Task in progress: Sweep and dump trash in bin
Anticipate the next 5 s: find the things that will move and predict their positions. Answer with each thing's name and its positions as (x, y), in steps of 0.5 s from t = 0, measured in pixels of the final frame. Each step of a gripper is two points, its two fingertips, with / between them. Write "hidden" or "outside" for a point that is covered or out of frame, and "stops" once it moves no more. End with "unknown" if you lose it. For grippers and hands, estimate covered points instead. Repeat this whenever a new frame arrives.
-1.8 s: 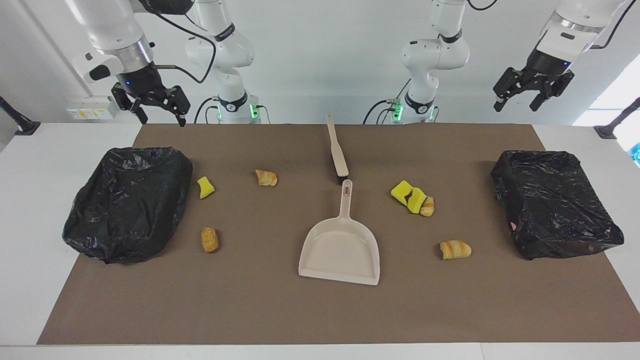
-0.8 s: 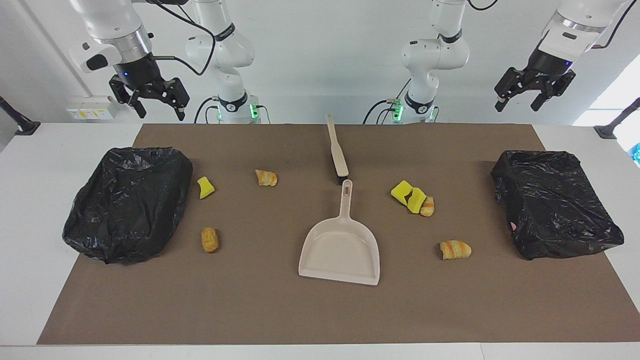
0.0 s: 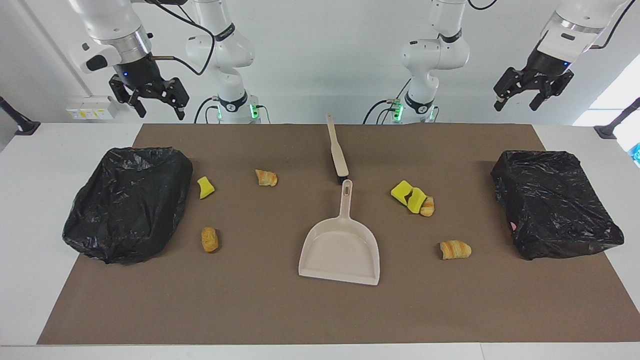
robot's left gripper: (499, 109)/(532, 108) (499, 108)/(532, 108) (499, 108)/(532, 108) (461, 120)/(493, 120) (392, 126)/(421, 125) (356, 116)/(383, 116) (326, 126)/(350, 125) (321, 133)/(344, 132) (325, 135)/(339, 134) (331, 136)/(337, 135) (342, 131)/(349, 131)
robot's right gripper: (145, 115)/(181, 117) (145, 115)/(181, 118) (146, 120)/(182, 123) (150, 142)/(184, 145) (168, 149)/(201, 151) (198, 163)/(229, 167) (233, 179)/(264, 181) (274, 185)/(303, 189) (280, 187)/(309, 190) (295, 194)/(323, 198) (316, 195)/(343, 200)

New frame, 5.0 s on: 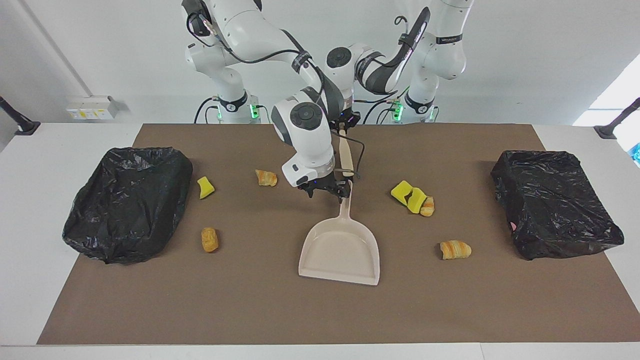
beige dustpan: (340, 245) (340, 245) (340, 245) (341, 245) (338, 248) (329, 229) (320, 200) (308, 195) stops
beige hand brush: (346, 151) (355, 148) (393, 142) (433, 158) (478, 180) (467, 186) (442, 184) (427, 182) (422, 181) (416, 181) (390, 177)
yellow sponge piece: (401, 191) (401, 191) (401, 191) (401, 191) (401, 191) (401, 191) (401, 191) (386, 188) (375, 185) (372, 184) (362, 180)
yellow and green sponge piece: (416, 200) (416, 200) (416, 200) (416, 200) (416, 200) (416, 200) (416, 200) (401, 198) (389, 197) (385, 196) (373, 194)
small round bread piece: (427, 206) (427, 206) (427, 206) (427, 206) (427, 206) (427, 206) (427, 206) (412, 204) (400, 202) (395, 201) (383, 199)
robot's left gripper: (343, 131)/(350, 130) (359, 124)/(366, 124) (389, 118)/(396, 118) (424, 132)/(431, 131) (465, 160)/(472, 159) (454, 164)/(461, 163) (425, 163)/(432, 162) (397, 158)/(404, 157) (415, 162)/(422, 160) (401, 161)/(408, 160) (372, 154)/(379, 154)
robot's right gripper: (317, 195)/(344, 200) (329, 195)/(356, 199) (336, 201)/(353, 203) (336, 205)/(347, 206) (325, 208)/(335, 207) (296, 192)/(304, 187) (278, 184)/(281, 175) (259, 196)/(259, 188) (266, 195)/(266, 187) (271, 192)/(271, 184) (270, 191)/(270, 183)

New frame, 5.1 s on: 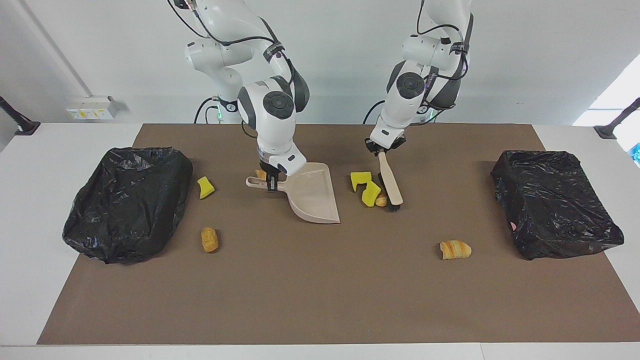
beige hand brush: (388, 176) (356, 171) (355, 166) (371, 167) (352, 166) (340, 168) (368, 174) (430, 188) (477, 198) (471, 221) (443, 219)
yellow sponge piece: (360, 179) (342, 174) (342, 174) (345, 174) (327, 177) (318, 179) stops
yellow and green sponge piece: (371, 194) (347, 195) (346, 194) (350, 194) (337, 194) (327, 195) (319, 197) (316, 198) stops
small round bread piece: (381, 198) (362, 197) (362, 197) (362, 196) (350, 199) stops
striped croissant piece: (455, 250) (455, 250) (455, 250) (455, 250) (455, 250) (455, 250) (455, 250) (455, 250) (455, 250) (453, 250) (425, 247)
robot's left gripper: (368, 154)/(374, 153) (343, 147)/(349, 147) (342, 144)/(349, 143) (357, 144)/(363, 143) (336, 143)/(342, 143) (324, 148)/(330, 148) (350, 146)/(357, 146) (412, 164)/(419, 163) (475, 182)/(483, 180) (463, 199)/(471, 198) (431, 193)/(439, 193)

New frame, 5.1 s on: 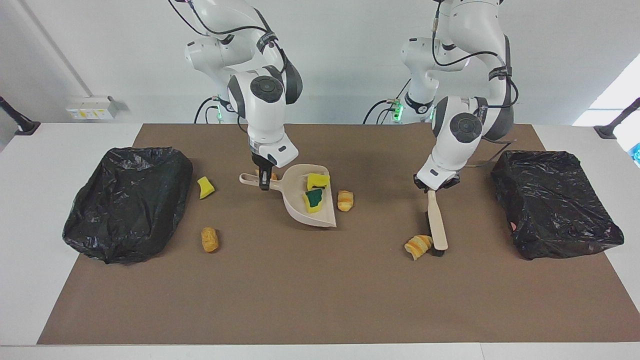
beige hand brush: (436, 217) (400, 207) (386, 201) (357, 183) (379, 194) (412, 225) (396, 229) (364, 209) (345, 191) (337, 182) (340, 182)
small round bread piece: (345, 201) (345, 201) (344, 201) (339, 198) (339, 200) (342, 202) (342, 202) (336, 194) (327, 183) (321, 180) (321, 181)
striped croissant piece: (418, 246) (388, 246) (385, 246) (384, 246) (384, 246) (384, 246) (374, 235) (352, 214) (334, 198) (327, 193) (327, 193)
robot's left gripper: (426, 191)/(433, 191) (392, 182)/(399, 182) (368, 167)/(375, 168) (337, 151)/(344, 151) (367, 168)/(374, 168) (417, 200)/(425, 201) (397, 207)/(405, 208) (358, 177)/(365, 178) (335, 159)/(342, 160) stops

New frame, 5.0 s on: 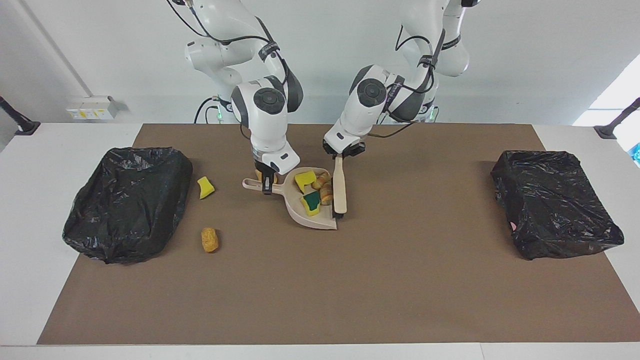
beige dustpan: (304, 197) (301, 198) (297, 194) (295, 192) (296, 187) (295, 185) (274, 186) (245, 184) (199, 184) (143, 177) (102, 171)
beige hand brush: (339, 182) (348, 184) (383, 173) (393, 166) (375, 152) (352, 151) (341, 155) (339, 157) (334, 155) stops
yellow sponge piece: (305, 180) (303, 181) (299, 176) (297, 174) (296, 170) (295, 168) (274, 169) (249, 167) (210, 164) (157, 158) (116, 151)
yellow and green sponge piece: (311, 203) (309, 204) (306, 200) (303, 198) (305, 193) (304, 191) (282, 192) (253, 191) (207, 191) (149, 183) (106, 176)
small round bread piece: (321, 181) (322, 183) (320, 176) (318, 173) (317, 166) (316, 164) (297, 165) (271, 164) (233, 164) (180, 160) (139, 158)
striped croissant piece: (327, 193) (329, 197) (327, 191) (326, 188) (327, 179) (327, 176) (308, 178) (282, 178) (238, 182) (197, 196) (192, 228)
robot's left gripper: (336, 159)/(343, 160) (341, 159)/(348, 159) (372, 146)/(380, 146) (375, 132)/(383, 131) (344, 130)/(351, 130) (335, 134)/(341, 134) (332, 137)/(339, 137) (328, 138)/(339, 138) (324, 138)/(347, 137) (339, 149)/(362, 145) (381, 152)/(405, 145)
robot's right gripper: (267, 193)/(268, 186) (265, 194)/(265, 186) (258, 194)/(259, 186) (250, 196)/(251, 188) (256, 196)/(257, 188) (246, 196)/(247, 187) (222, 194)/(223, 186) (177, 185)/(179, 176) (134, 178)/(139, 169) (86, 164)/(92, 156) (39, 147)/(46, 139)

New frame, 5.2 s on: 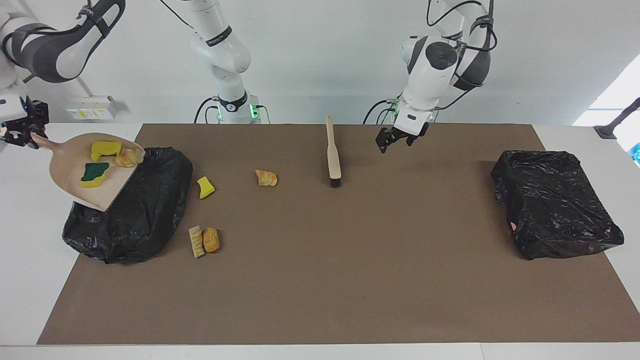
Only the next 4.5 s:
beige dustpan: (90, 169) (90, 178) (87, 174) (84, 170) (85, 168) (81, 166) (90, 174) (90, 170) (71, 153) (106, 163)
yellow sponge piece: (105, 149) (117, 162) (126, 167) (135, 173) (136, 172) (129, 173) (131, 173) (131, 173) (128, 172) hidden
yellow and green sponge piece: (95, 174) (98, 185) (99, 183) (100, 180) (101, 178) (99, 175) (109, 184) (111, 179) (109, 191) hidden
small round bread piece: (128, 157) (145, 177) (150, 178) (156, 179) stops
robot's left gripper: (394, 150)/(419, 143) (430, 152)/(455, 145) (463, 147)/(490, 144) (478, 118)/(509, 116) (479, 104)/(511, 103) stops
robot's right gripper: (31, 145)/(39, 137) (37, 152)/(45, 144) (27, 139)/(35, 131) (32, 137)/(38, 128) (30, 134)/(37, 125) (35, 135)/(41, 126) (28, 133)/(33, 124) (48, 141)/(52, 132) (26, 119)/(30, 110) (60, 135)/(65, 127)

